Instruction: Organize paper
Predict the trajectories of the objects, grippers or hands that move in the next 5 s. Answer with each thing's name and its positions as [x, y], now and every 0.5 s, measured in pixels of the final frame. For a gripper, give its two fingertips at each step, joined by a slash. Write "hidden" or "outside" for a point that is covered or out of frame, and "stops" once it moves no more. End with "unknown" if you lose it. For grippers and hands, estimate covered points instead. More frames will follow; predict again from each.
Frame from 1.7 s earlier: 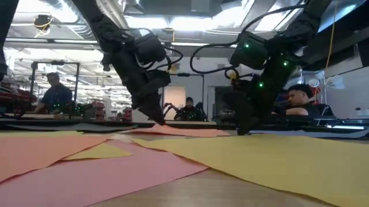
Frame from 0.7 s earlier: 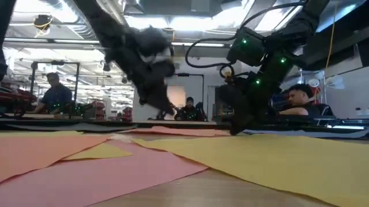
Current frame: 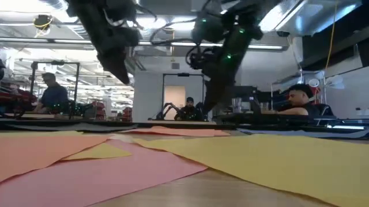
orange paper sheet: [180, 132] [180, 132] [180, 132] [180, 132] [184, 125] [186, 122] [184, 129] [181, 131] [179, 132] [177, 132] [175, 132]
left gripper: [126, 84]/[129, 82] [115, 93]/[118, 91] [111, 80]/[114, 78] [105, 75]/[108, 72] [103, 74]/[106, 71] [104, 73]/[106, 70] [104, 72]/[107, 70] [117, 91]/[120, 89] [134, 115]/[137, 113] [148, 130]/[151, 128] [156, 130]/[159, 129]
right gripper: [204, 113]/[206, 114] [187, 121]/[190, 122] [163, 132]/[167, 133] [160, 135]/[164, 136] [177, 134]/[181, 135] [185, 124]/[188, 125] [198, 119]/[202, 120] [208, 123]/[213, 124] [217, 129]/[221, 130] [222, 133]/[225, 134] [220, 133]/[224, 134]

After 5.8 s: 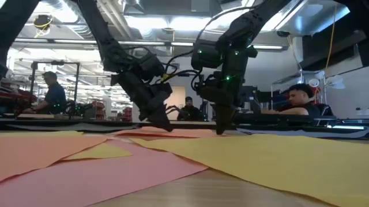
orange paper sheet: [171, 132] [170, 131] [170, 131] [171, 132] [174, 132] [180, 132] stops
yellow paper sheet: [280, 159] [280, 159] [280, 159] [280, 159] [281, 159] [285, 158] [286, 158] [288, 157] [326, 150] [343, 147] [341, 147]
orange paper sheet: [37, 152] [37, 152] [37, 152] [37, 152] [41, 150] [51, 147] [49, 153] stops
pink paper sheet: [95, 172] [95, 172] [95, 172] [95, 172] [98, 170] [104, 162] [102, 170] stops
left gripper: [170, 132]/[172, 130] [168, 128]/[171, 126] [166, 128]/[169, 126] [162, 131]/[165, 129] [169, 131]/[172, 130] [179, 132]/[182, 130] [162, 105]/[165, 104] [121, 114]/[124, 113] [106, 92]/[118, 90] [97, 74]/[111, 71] [87, 64]/[96, 62]
right gripper: [217, 134]/[221, 135] [216, 134]/[220, 135] [228, 119]/[231, 119] [247, 93]/[251, 94] [255, 86]/[259, 86] [250, 85]/[254, 86] [242, 100]/[246, 101] [285, 141]/[292, 141] outside outside outside

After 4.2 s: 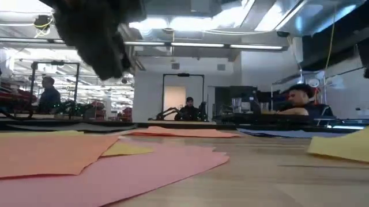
yellow paper sheet: [345, 147] [342, 147] [340, 147] [337, 147] [340, 147] [342, 146] [346, 145] stops
orange paper sheet: [49, 154] [49, 154] [49, 154] [49, 154] [49, 154] [49, 154] [49, 154] [49, 154] [47, 156] [48, 152] [61, 119]
left gripper: [104, 80]/[119, 77] [93, 70]/[105, 67] [82, 60]/[91, 58] [72, 50]/[76, 48] [70, 52]/[74, 51] [71, 53]/[76, 51] [67, 50]/[71, 48] outside outside outside outside
right gripper: outside outside outside outside outside outside outside [191, 51]/[198, 54] [119, 113]/[131, 120] [54, 164]/[71, 173] [96, 106]/[108, 112]

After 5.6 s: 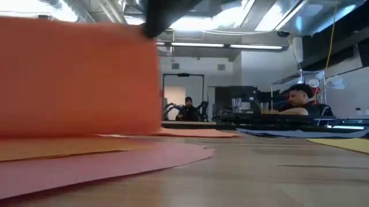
orange paper sheet: [76, 79] [103, 79] [131, 82] [161, 90] [178, 99] [176, 110] [174, 121] [171, 125] [165, 117] [165, 118] [170, 128]
left gripper: outside outside [31, 34]/[33, 31] [38, 43]/[41, 39] [42, 50]/[46, 47] [42, 57]/[46, 54] [42, 64]/[46, 61] [34, 67]/[39, 64] [15, 64]/[19, 61] [3, 62]/[8, 59] outside
right gripper: [146, 36]/[152, 38] [170, 37]/[175, 39] [187, 45]/[190, 46] [196, 55]/[200, 56] [196, 70]/[199, 71] [182, 94]/[185, 96] [167, 119]/[170, 120] [163, 131]/[166, 132] [173, 124]/[176, 124] [178, 126]/[181, 126] [172, 128]/[179, 129]

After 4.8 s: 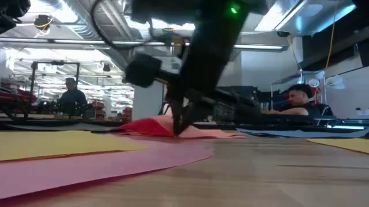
left gripper: outside [4, 63]/[9, 60] [54, 69]/[58, 66] [99, 79]/[103, 75] [125, 104]/[131, 101] [137, 123]/[144, 121] [133, 129]/[138, 128] [135, 130]/[139, 129] [133, 129]/[137, 128] [137, 129]/[141, 128] [142, 130]/[145, 128]
right gripper: [175, 136]/[178, 136] [166, 117]/[179, 118] [166, 104]/[174, 104] [170, 92]/[173, 92] [190, 88]/[192, 88] [205, 84]/[207, 84] stops

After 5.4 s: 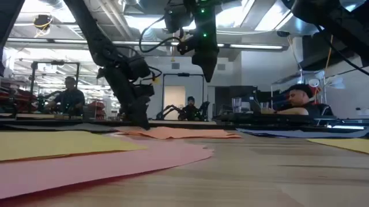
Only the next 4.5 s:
orange paper sheet: [172, 132] [171, 119] [171, 112] [172, 115] [175, 118] [179, 121] [182, 125] [181, 129] [181, 132] [181, 132]
left gripper: [146, 130]/[149, 129] [149, 113]/[152, 112] [155, 103]/[157, 101] [165, 102]/[167, 100] [174, 104]/[176, 102] [180, 110]/[182, 108] [176, 114]/[178, 112] [155, 115]/[157, 113] [137, 117]/[140, 116] [134, 125]/[138, 124]
right gripper: [206, 83]/[209, 83] [206, 83]/[209, 83] [220, 86]/[223, 86] [254, 96]/[258, 96] [273, 102]/[277, 102] [270, 103]/[274, 103] [262, 108]/[266, 108] [248, 116]/[252, 117] [235, 124]/[240, 124] [232, 125]/[236, 126]

